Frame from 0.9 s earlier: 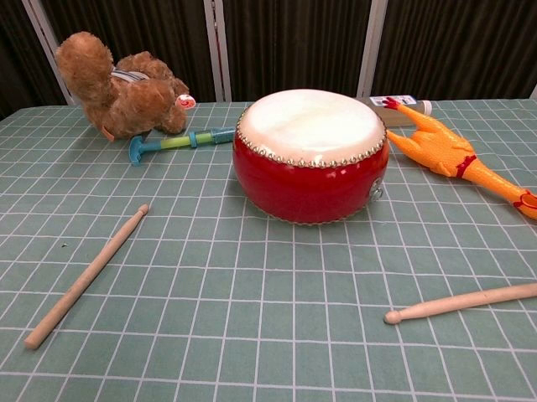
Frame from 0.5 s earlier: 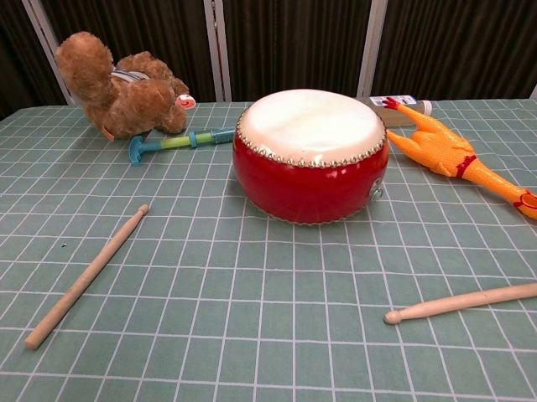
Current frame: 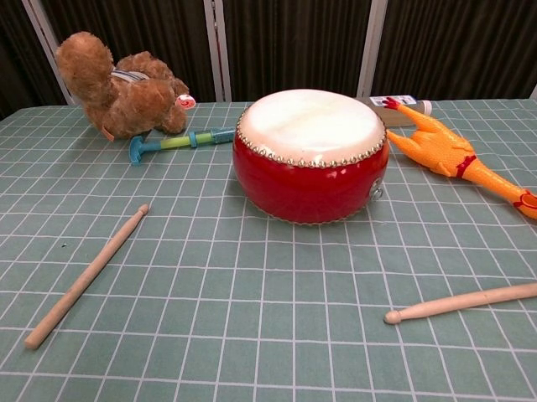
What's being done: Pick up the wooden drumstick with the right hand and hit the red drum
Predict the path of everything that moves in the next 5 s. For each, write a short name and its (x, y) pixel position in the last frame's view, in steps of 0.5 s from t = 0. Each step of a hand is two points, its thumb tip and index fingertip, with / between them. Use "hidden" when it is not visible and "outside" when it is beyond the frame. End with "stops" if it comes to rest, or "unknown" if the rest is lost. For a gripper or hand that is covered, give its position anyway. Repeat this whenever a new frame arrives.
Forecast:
wooden drumstick: (472, 300) (472, 300) (472, 300) (472, 300) (469, 300) (468, 251) (482, 178) (498, 111) (491, 42) (490, 23) (450, 89)
right five-fingered robot hand: outside outside (532, 299)/(511, 268) (522, 307)/(506, 283) (515, 302)/(503, 285) (520, 253)/(511, 237) outside outside (520, 81)/(531, 69) (495, 54)/(507, 45) (466, 99)/(465, 89)

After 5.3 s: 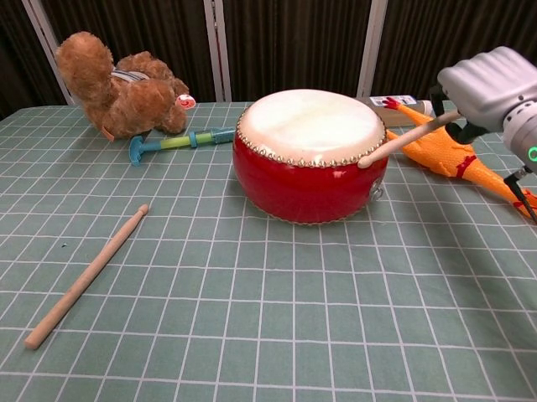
wooden drumstick: (425, 129) (453, 23) (454, 18) (435, 53) (401, 129) (439, 113) (484, 180) (493, 242) (491, 278) (494, 294) (491, 289)
right five-fingered robot hand: (449, 126)/(441, 116) (471, 54)/(475, 36) (473, 56)/(479, 38) (460, 85)/(463, 68) (431, 126)/(423, 113) (482, 115)/(477, 99) outside outside outside (535, 281)/(527, 230) outside

